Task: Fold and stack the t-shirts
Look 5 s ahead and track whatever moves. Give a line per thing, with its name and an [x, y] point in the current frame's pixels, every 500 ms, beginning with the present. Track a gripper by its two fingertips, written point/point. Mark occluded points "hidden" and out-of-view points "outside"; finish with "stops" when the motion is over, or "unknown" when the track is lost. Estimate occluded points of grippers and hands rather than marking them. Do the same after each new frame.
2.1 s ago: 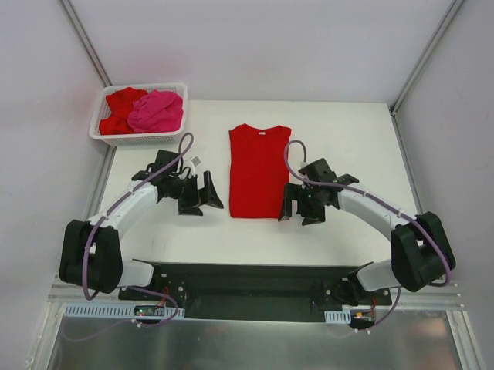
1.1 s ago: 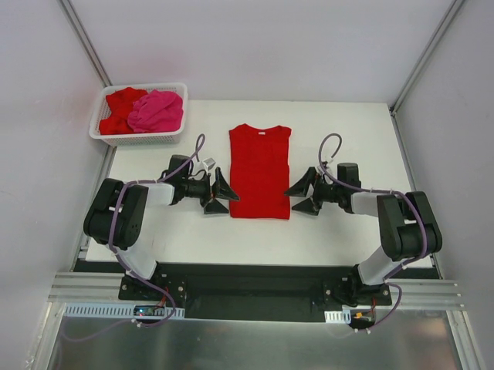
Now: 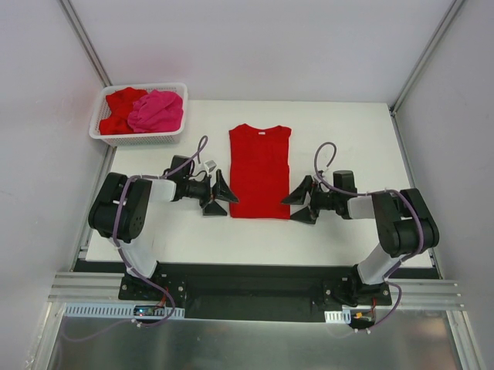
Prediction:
red t-shirt: [259, 173] [259, 173] [259, 173] [259, 172] [260, 173] [260, 179] [260, 186] [260, 194] [259, 200] stops
robot's left gripper: [228, 212]/[239, 199] [230, 210]/[240, 198] [235, 211]/[244, 200] [238, 207]/[241, 205] [239, 207]/[240, 207] [236, 215]/[236, 215] [235, 225]/[235, 225] [233, 235]/[234, 235] [233, 238]/[234, 238] [233, 242]/[234, 241] [236, 231]/[236, 231]
robot's right gripper: [281, 202]/[289, 216] [278, 202]/[286, 216] [278, 203]/[286, 216] [282, 212]/[282, 212] [282, 214]/[282, 214] [284, 219]/[284, 219] [283, 225]/[283, 225] [284, 244]/[284, 244] [282, 246]/[282, 246] [283, 248]/[283, 248] [284, 236]/[284, 236]

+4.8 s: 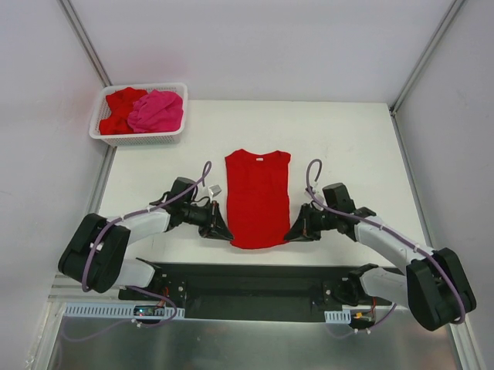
robot's left gripper: [234, 237]/[234, 236] [237, 220]/[238, 220] [237, 213]/[238, 213] [236, 210]/[237, 210] [233, 213]/[234, 212] [231, 215]/[231, 215] [232, 226]/[232, 226] [231, 229]/[231, 229] [234, 216]/[234, 216] [232, 205]/[233, 205] [228, 198]/[229, 199]
robot's right gripper: [284, 239]/[284, 239] [287, 232]/[287, 232] [287, 217]/[287, 217] [287, 211]/[287, 211] [292, 217]/[292, 217] [291, 221]/[291, 221] [289, 231]/[289, 231] [289, 232]/[289, 232] [285, 213]/[285, 213] [285, 201]/[285, 201] [289, 196]/[289, 196]

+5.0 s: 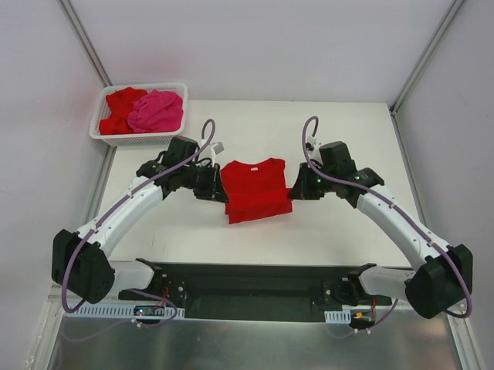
red t-shirt: [255, 191] [255, 188] [255, 186] [254, 185] [254, 185] [254, 183] stops
robot's left gripper: [229, 200]/[229, 200] [226, 191]/[226, 191] [223, 186]/[224, 186] [221, 183]/[222, 183] [219, 172]/[220, 172] [221, 167]/[221, 167] [221, 161]/[222, 161] [220, 162]/[221, 162] [221, 159]/[221, 159] [218, 161]/[223, 161] [201, 162]/[223, 162]
robot's right gripper: [289, 196]/[289, 196] [288, 191]/[288, 191] [288, 184]/[288, 184] [286, 181]/[286, 181] [283, 171]/[283, 171] [283, 166]/[283, 166] [282, 159]/[282, 159] [279, 160]/[279, 160] [279, 157]/[279, 157] [278, 157]/[280, 157] [274, 159]/[295, 163]

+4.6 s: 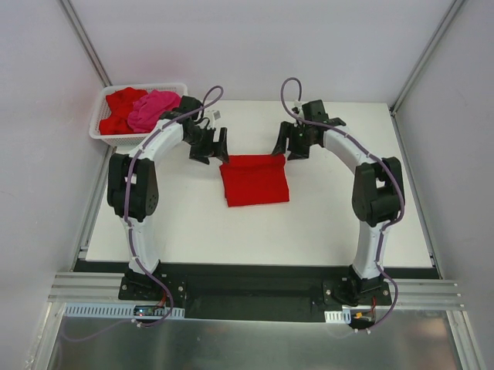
red t-shirt: [255, 180] [255, 180] [255, 180] [255, 180] [255, 180] [256, 180] [278, 187] [301, 205] [320, 208] [335, 208] [340, 203]
robot's left gripper: [210, 162]/[228, 161] [201, 161]/[223, 161] [184, 170]/[209, 169] [178, 186]/[202, 183] [182, 197]/[205, 194] [185, 197]/[207, 194] [187, 197]/[210, 195] stops
robot's right gripper: [273, 155]/[288, 158] [271, 161]/[292, 164] [243, 173]/[264, 169] [247, 184]/[269, 176] [250, 186]/[271, 174] [249, 189]/[269, 177] [270, 197]/[292, 189] [292, 214]/[316, 207] [313, 215]/[339, 213] [324, 214]/[350, 221] [333, 196]/[355, 211]

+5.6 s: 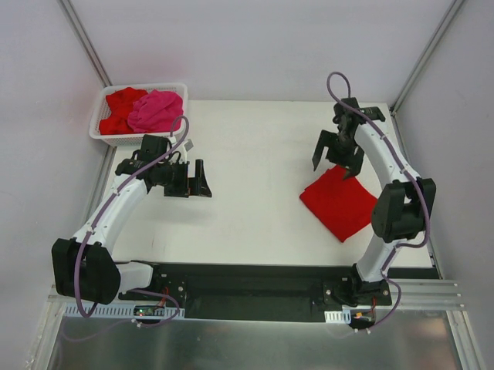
red t-shirt: [341, 202] [341, 202] [342, 199] [346, 198] [355, 205] [371, 219] [378, 226] [378, 228] [383, 232] [388, 235] [390, 237]
robot's left gripper: [189, 194]/[212, 194] [190, 194]/[212, 193] [192, 193]/[214, 192] [193, 190]/[215, 189] [193, 190]/[215, 190] [195, 191]/[217, 191] stops
robot's right gripper: [317, 170]/[343, 179] [328, 202]/[355, 198] [326, 211]/[351, 210] [326, 198]/[350, 207] [333, 209]/[357, 221] [360, 225]/[383, 241] [365, 204]/[391, 218] [357, 208]/[382, 219] [359, 214]/[385, 224] [365, 218]/[391, 228] [365, 219]/[392, 228]

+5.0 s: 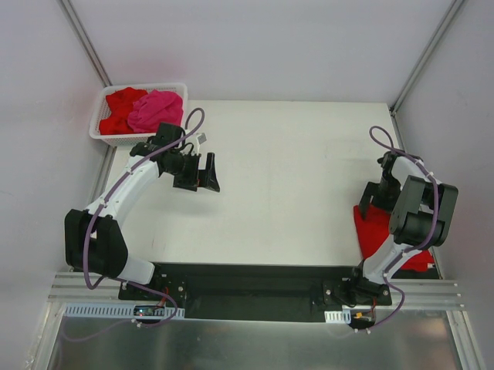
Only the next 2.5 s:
robot's left gripper: [198, 189]/[220, 189] [199, 189]/[221, 189] [207, 162]/[231, 163] [210, 158]/[235, 159] [202, 157]/[228, 157] [197, 149]/[224, 150]
robot's right gripper: [365, 219]/[393, 228] [350, 168]/[381, 168] [279, 162]/[304, 157] [281, 177]/[305, 172] [284, 174]/[309, 168] [290, 171]/[316, 166]

